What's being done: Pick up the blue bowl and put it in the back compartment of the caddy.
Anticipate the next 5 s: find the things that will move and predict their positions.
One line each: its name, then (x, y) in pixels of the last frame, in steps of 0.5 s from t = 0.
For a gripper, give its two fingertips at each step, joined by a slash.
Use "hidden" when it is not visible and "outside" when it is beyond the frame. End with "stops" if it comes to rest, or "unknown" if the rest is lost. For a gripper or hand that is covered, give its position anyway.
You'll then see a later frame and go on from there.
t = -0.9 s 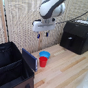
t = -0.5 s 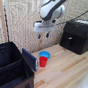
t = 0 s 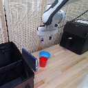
blue bowl: (45, 55) (45, 55) (45, 55) (45, 55) (45, 54) (45, 52) (45, 48) (44, 39) (39, 32) (30, 33) (20, 35)
gripper: (50, 39)/(43, 40) (53, 45)/(47, 46) (54, 50)/(48, 51) (55, 55)/(48, 57) (54, 56)/(49, 57) (52, 57)/(51, 57) (51, 48)/(51, 48) (50, 39)/(50, 39) (45, 33)/(45, 33) (38, 30)/(38, 30) (29, 33)/(28, 33)

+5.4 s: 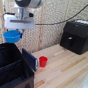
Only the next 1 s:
blue bowl: (12, 37) (2, 45) (4, 64)
gripper: (21, 37)/(20, 37) (10, 45)/(10, 45) (8, 48)/(7, 48)

